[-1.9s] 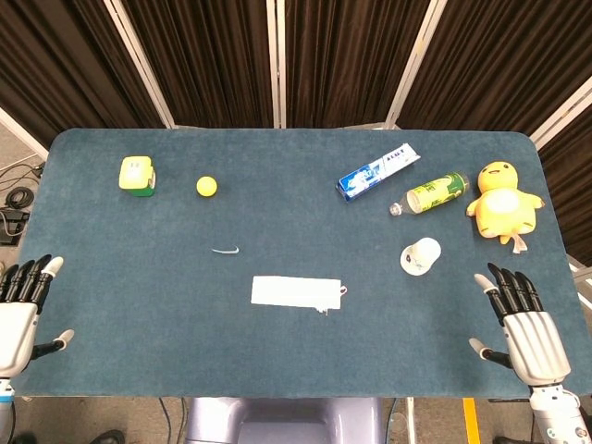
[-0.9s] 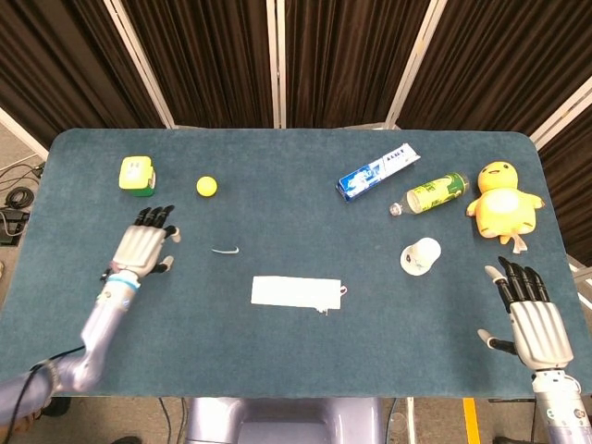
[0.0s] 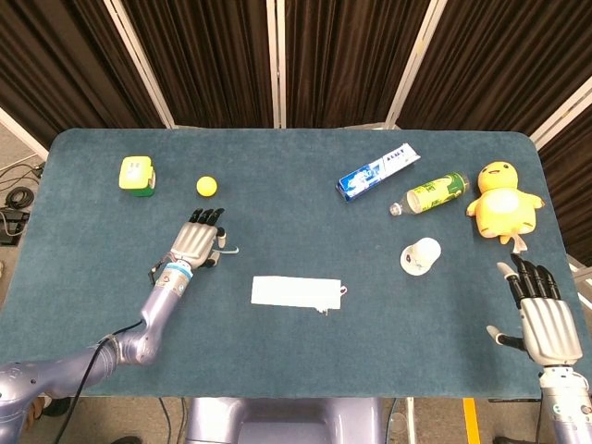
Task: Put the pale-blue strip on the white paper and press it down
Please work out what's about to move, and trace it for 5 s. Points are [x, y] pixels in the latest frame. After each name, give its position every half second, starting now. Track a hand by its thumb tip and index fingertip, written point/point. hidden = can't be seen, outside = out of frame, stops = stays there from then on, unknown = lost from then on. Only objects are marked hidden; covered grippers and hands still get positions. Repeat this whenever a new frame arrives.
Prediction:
pale-blue strip: [226, 251] [228, 253] [251, 263] [277, 279] [287, 282] stops
left hand: [217, 253]/[222, 245] [219, 253]/[222, 248] [243, 261]/[247, 256] [273, 280]/[278, 272] [275, 297]/[304, 246] [243, 274]/[266, 216] [164, 255]/[168, 190] [85, 278]/[69, 206] [82, 283]/[67, 212] [80, 282]/[62, 210] [80, 281]/[62, 210]
right hand: [489, 328]/[500, 265] [492, 327]/[503, 264] [492, 326]/[503, 263] [496, 326]/[510, 262] [499, 325]/[513, 260] [492, 326]/[502, 263] [465, 324]/[463, 262] [400, 314]/[380, 262] [330, 304]/[310, 276] [314, 299]/[293, 277] [309, 300]/[289, 280]

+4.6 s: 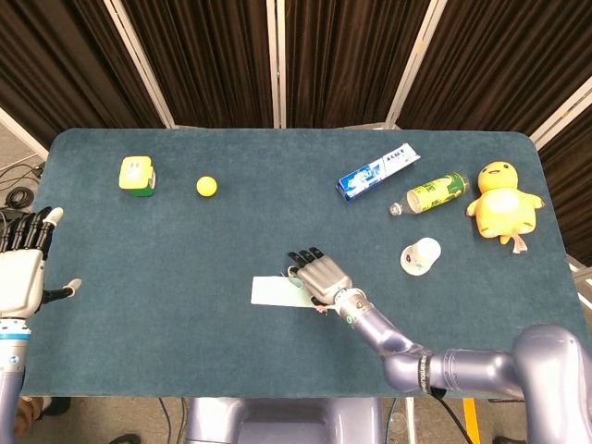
left hand: [80, 281]/[61, 210] [80, 281]/[62, 210] [82, 282]/[64, 211] [86, 283]/[69, 211] [87, 283]/[71, 211] stops
right hand: [311, 299]/[290, 277] [308, 300]/[289, 280] [302, 308]/[282, 291] [305, 305]/[288, 290] [309, 306]/[291, 291] [312, 306]/[295, 290] [315, 302]/[298, 286] stops

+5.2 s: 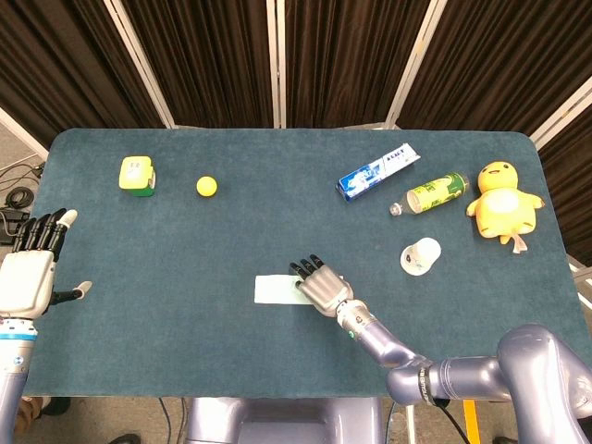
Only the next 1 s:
left hand: [90, 284]/[75, 213] [90, 285]/[75, 215] [77, 302]/[61, 230]
right hand: [314, 302]/[297, 286] [322, 294]/[299, 263] [411, 293]/[398, 238]

